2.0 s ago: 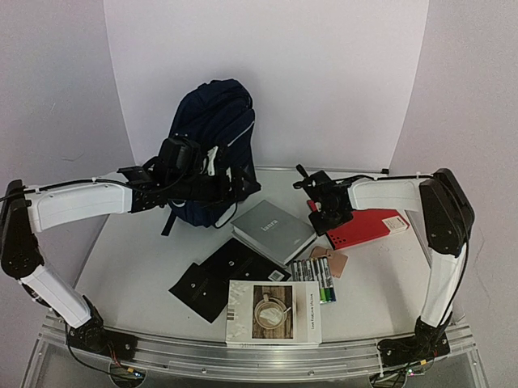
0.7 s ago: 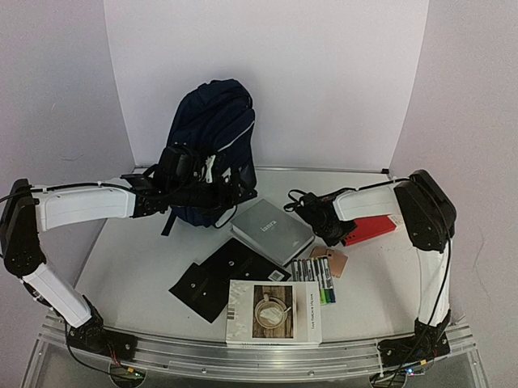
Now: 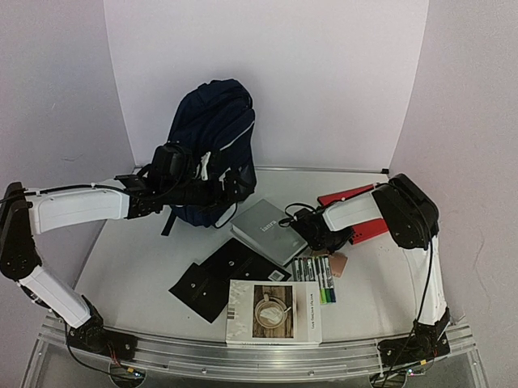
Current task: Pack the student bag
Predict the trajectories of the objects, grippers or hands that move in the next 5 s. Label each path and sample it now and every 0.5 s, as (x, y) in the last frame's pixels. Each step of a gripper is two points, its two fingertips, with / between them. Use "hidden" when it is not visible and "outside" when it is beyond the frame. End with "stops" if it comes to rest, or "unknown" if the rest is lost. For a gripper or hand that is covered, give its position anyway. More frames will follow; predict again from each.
red folder: (364, 213) (363, 199) (334, 178) (312, 187) (299, 196) (300, 201) (300, 207) (301, 203) (295, 183) (285, 174) (287, 165)
robot's left gripper: (231, 201)/(252, 190) (232, 201)/(253, 190) (249, 201)/(268, 188) (263, 213)/(280, 197) (269, 198)/(283, 182) (271, 199)/(283, 186) (275, 200)/(276, 200) (277, 198)/(278, 198) (259, 172)/(259, 172) (241, 162)/(241, 162) (237, 149)/(237, 149)
robot's right gripper: (349, 232)/(352, 228) (353, 210)/(354, 210) (334, 186)/(334, 186) (302, 200)/(303, 200) (296, 208)/(297, 208) (292, 215)/(292, 214) (285, 229)/(292, 225) (288, 207)/(320, 198) (316, 178)/(339, 180) (333, 165)/(349, 172) (336, 162)/(338, 166)

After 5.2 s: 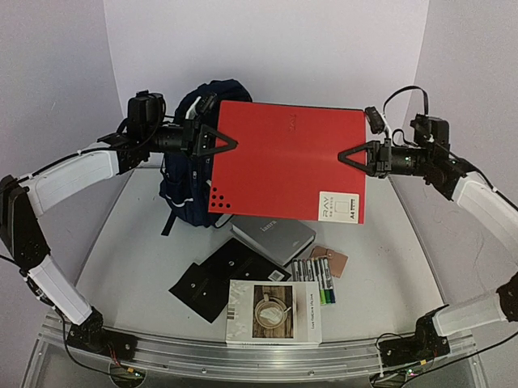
red folder: (289, 162) (317, 147) (326, 136) (320, 122) (310, 99) (293, 82) (266, 113) (269, 124) (255, 144) (236, 153) (225, 162)
robot's left gripper: (236, 145)/(236, 144) (206, 121)/(221, 112) (161, 118)/(189, 110) (169, 119)/(198, 115) (178, 112)/(179, 112) (192, 119)/(193, 119) (185, 123)/(186, 123) (193, 125)/(194, 125) (193, 126)/(194, 126) (189, 128)/(190, 128) (180, 126)/(181, 126)
robot's right gripper: (340, 157)/(340, 157) (354, 144)/(354, 144) (362, 133)/(362, 133) (353, 125)/(353, 126) (345, 98)/(345, 98) (330, 78)/(330, 79) (297, 113)/(297, 113) (285, 113)/(286, 114) (273, 134)/(274, 134) (230, 137)/(242, 143) (201, 126)/(214, 137)

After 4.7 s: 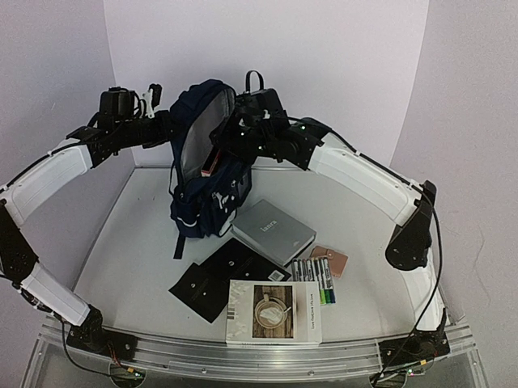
grey hardcover book: (273, 232) (273, 232) (273, 232) (273, 232) (273, 232) (273, 232) (273, 232) (274, 231) (295, 211) (325, 177) (346, 137)
robot's left gripper: (183, 127)/(184, 126) (179, 126)/(180, 126) (173, 126)/(175, 126) (167, 129)/(174, 126) (168, 133)/(181, 128) (160, 143)/(181, 135) (154, 141)/(176, 131) (149, 139)/(171, 128) (150, 138)/(170, 128) (160, 130)/(173, 121) (193, 95)/(203, 91)
robot's right gripper: (214, 136)/(227, 145) (199, 120)/(211, 133) (206, 116)/(230, 127) (295, 105)/(320, 119) (303, 206)/(324, 217) (303, 229)/(317, 240) (301, 233)/(310, 240) (306, 238)/(307, 238) (322, 212)/(322, 212) (350, 176)/(350, 176) (375, 116)/(376, 116)

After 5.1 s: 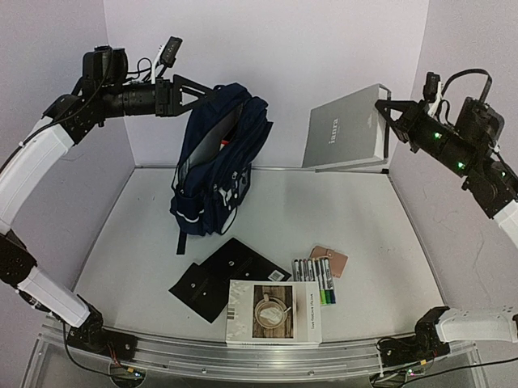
grey hardcover book: (347, 130) (339, 223) (329, 238) (327, 235) (326, 234) (324, 231) (327, 217) (343, 158) (299, 133) (260, 120) (254, 126)
robot's left gripper: (205, 97)/(215, 94) (238, 118)/(250, 119) (235, 147)/(250, 148) (224, 173)/(242, 174) (223, 170)/(241, 171) (200, 118)/(226, 119) (186, 117)/(220, 124) (194, 123)/(195, 123) (208, 126)/(209, 126) (208, 121)/(209, 120) (204, 122)/(205, 122)
robot's right gripper: (378, 104)/(378, 104) (334, 157)/(335, 157) (333, 186)/(359, 198) (344, 238)/(361, 259) (342, 227)/(353, 249) (343, 225)/(349, 237) (346, 214)/(350, 223) (368, 153)/(373, 163) (312, 97)/(318, 108) (277, 110)/(289, 120) (264, 112)/(279, 118)

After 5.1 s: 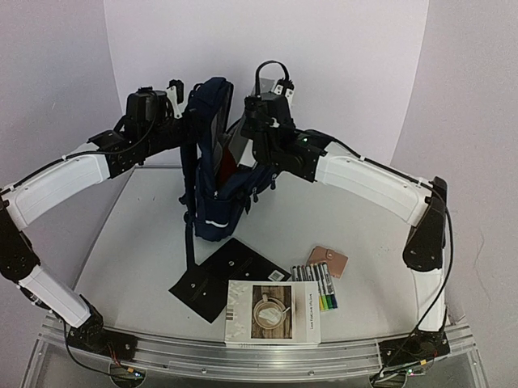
red folder: (231, 168) hidden hidden (229, 155) (224, 152) (209, 147) (219, 146) (225, 148) stops
grey hardcover book: (252, 128) (234, 152) (222, 168) (215, 171) (210, 171) (200, 168) (209, 167) (213, 167) (217, 167) stops
navy backpack: (226, 158) (225, 158) (222, 158) (213, 158) (205, 157) (203, 154) (206, 154) (211, 153) (220, 153) stops
robot's left gripper: (204, 123)/(205, 122) (192, 123)/(193, 122) (189, 122)/(189, 121) (179, 123)/(180, 122) (167, 125)/(168, 124) (167, 122)/(168, 122) (174, 126)/(175, 125) (163, 136)/(186, 130) (168, 138)/(189, 131) (163, 149)/(182, 142) (185, 247)/(204, 239)
robot's right gripper: (260, 114)/(276, 119) (241, 129)/(255, 134) (228, 124)/(259, 132) (249, 84)/(287, 97) (241, 135)/(264, 142) (237, 123)/(239, 123) (240, 130)/(248, 129) (233, 123)/(262, 122) (255, 126)/(287, 127) (265, 156)/(294, 156) (301, 260)/(325, 260)

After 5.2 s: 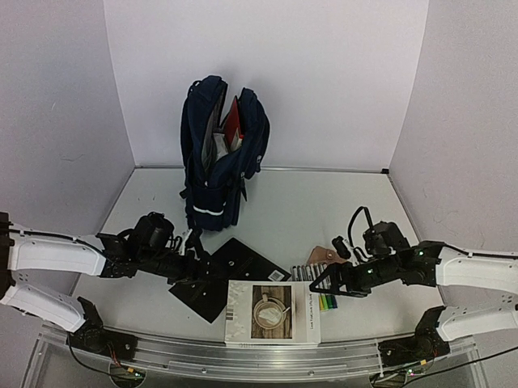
white book with coffee cup cover: (273, 314) (273, 314) (273, 313) (273, 308) (274, 266) (292, 174) (291, 120) (266, 109) (248, 123) (238, 137) (231, 147)
robot's left gripper: (205, 279)/(225, 273) (225, 304)/(240, 299) (232, 306)/(241, 303) (233, 304)/(241, 302) (220, 268)/(238, 261) (189, 171)/(213, 159) (177, 130)/(206, 120) (182, 113)/(208, 111) (193, 112)/(196, 112) (186, 114)/(187, 114) (181, 115)/(183, 115)
robot's right gripper: (311, 288)/(332, 291) (310, 310)/(326, 318) (295, 315)/(308, 322) (297, 308)/(302, 313) (298, 271)/(302, 276) (328, 163)/(333, 169) (313, 124)/(323, 131) (272, 108)/(286, 115) (240, 127)/(255, 133) (231, 143)/(246, 148) (232, 150)/(248, 154)

